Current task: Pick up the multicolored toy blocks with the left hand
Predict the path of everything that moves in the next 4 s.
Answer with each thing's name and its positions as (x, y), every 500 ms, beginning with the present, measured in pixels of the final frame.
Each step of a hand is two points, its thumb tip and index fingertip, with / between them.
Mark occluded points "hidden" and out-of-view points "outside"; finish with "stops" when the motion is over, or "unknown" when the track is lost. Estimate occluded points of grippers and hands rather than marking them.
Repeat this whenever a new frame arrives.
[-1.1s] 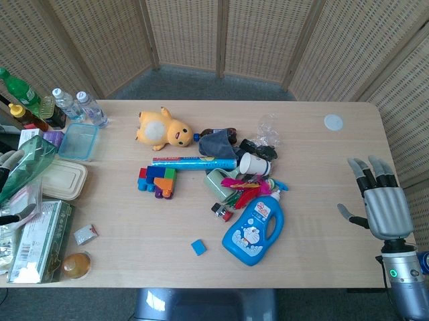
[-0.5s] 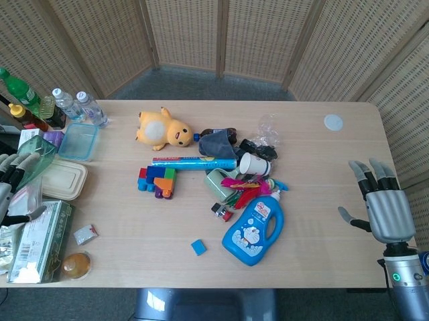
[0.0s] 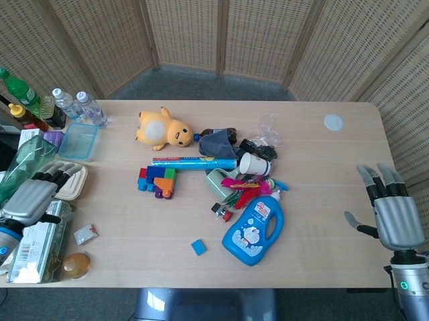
multicolored toy blocks: (158, 181) (158, 181) (158, 181) (158, 181) (159, 183) (157, 187) (155, 185) (137, 163) (113, 143)
left robot hand: (74, 214)/(82, 166) (114, 206)/(126, 164) (137, 201)/(151, 163) (151, 201)/(168, 164) (156, 202)/(174, 168) (156, 203)/(168, 173) (154, 197)/(164, 168) (133, 178)/(141, 143) (109, 160)/(114, 121)
right robot hand: (346, 213)/(358, 166) (353, 215)/(368, 168) (359, 216)/(376, 169) (365, 217)/(383, 170) (368, 218)/(387, 171) (369, 218)/(388, 170) (369, 218)/(390, 171) (364, 219)/(383, 172) (359, 219)/(375, 173)

